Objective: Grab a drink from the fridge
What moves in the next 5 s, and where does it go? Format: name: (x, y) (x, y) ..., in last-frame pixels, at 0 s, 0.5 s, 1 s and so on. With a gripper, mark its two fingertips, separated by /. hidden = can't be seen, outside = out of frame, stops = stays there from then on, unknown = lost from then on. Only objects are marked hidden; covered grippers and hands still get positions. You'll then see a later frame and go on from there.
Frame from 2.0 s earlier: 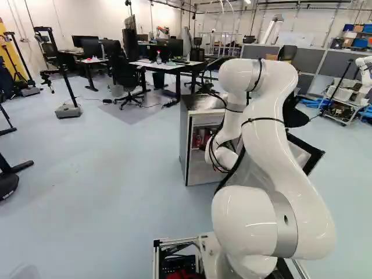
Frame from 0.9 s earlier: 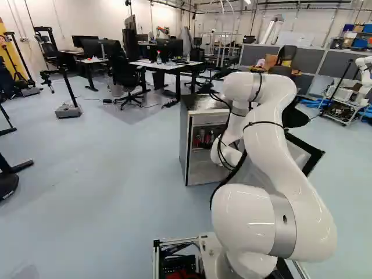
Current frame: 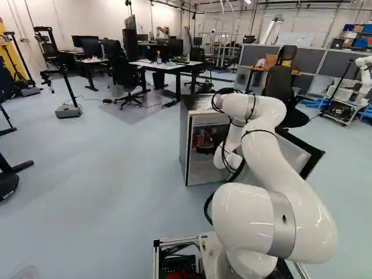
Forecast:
robot's right gripper: (194, 147)/(208, 142) (194, 147)/(207, 142) (195, 146)/(205, 142) (194, 146)/(205, 142) (194, 144)/(204, 140) (193, 143)/(203, 139) stops

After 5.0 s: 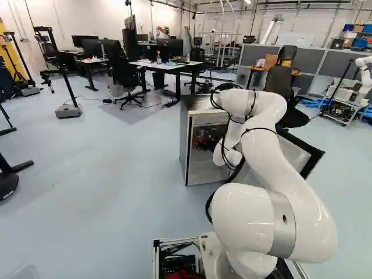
red drink can: (200, 143) (206, 145) (213, 146) (215, 147) (216, 146) (217, 143) (218, 140) (219, 137) (220, 134) (220, 129) (220, 124)
robot's right gripper: (195, 142)/(200, 140) (200, 144)/(206, 143) (209, 144)/(215, 144) (212, 144)/(218, 145) (212, 145)/(219, 145) (213, 141)/(220, 141) (214, 136)/(221, 136) (214, 134)/(222, 134) (215, 132)/(222, 131) (215, 127)/(223, 127) (215, 121)/(223, 121)

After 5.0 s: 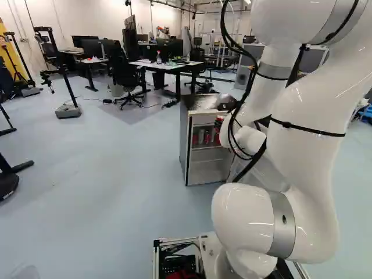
red drink can: (220, 124) (220, 118) (220, 112) (220, 107) (220, 103) (218, 101) (217, 101) (216, 100) hidden hidden hidden
robot's right gripper: (215, 121)/(223, 121) (215, 115)/(223, 114) (215, 109)/(223, 108) (215, 104)/(223, 103) (215, 98)/(223, 97) (214, 98)/(221, 97) (213, 98)/(220, 97) (212, 97)/(219, 96) (212, 97)/(219, 96) stops

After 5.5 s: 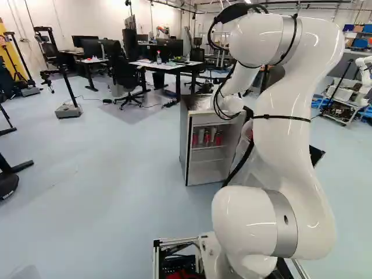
robot's right gripper: (215, 96)/(222, 96) (215, 96)/(222, 96) (210, 97)/(228, 97) (211, 99)/(230, 99) (213, 101)/(233, 101) (219, 101)/(241, 101) (228, 103)/(251, 104) (238, 104)/(262, 106) (248, 106)/(274, 109) (256, 108)/(284, 112) (265, 110)/(293, 115)

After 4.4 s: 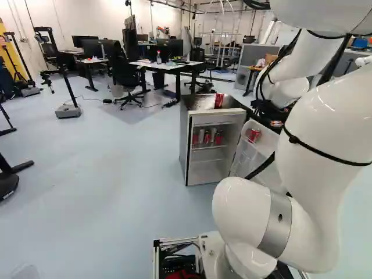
robot's right gripper: (255, 108)/(282, 111) (263, 109)/(292, 114) (272, 111)/(301, 118) (277, 113)/(306, 123) (280, 118)/(308, 131) (286, 119)/(314, 133) (289, 120)/(316, 134) (289, 126)/(315, 140) (288, 131)/(313, 146) (286, 136)/(310, 150) (286, 136)/(310, 151)

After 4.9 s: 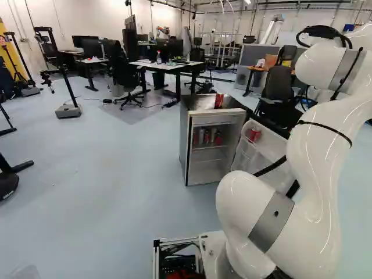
mini fridge door: (271, 163) (271, 163) (269, 163) (266, 164) (262, 165) (257, 166) (251, 167) (246, 167) (241, 167) (236, 167) (231, 167)
robot's right gripper: (286, 136)/(310, 150) (284, 137)/(308, 152) (282, 139)/(306, 154) (279, 140)/(304, 155) (276, 141)/(301, 156) (272, 142)/(297, 158) (267, 145)/(293, 160) (262, 148)/(289, 162) (257, 149)/(284, 162) (251, 150)/(279, 161) (246, 150)/(273, 159)

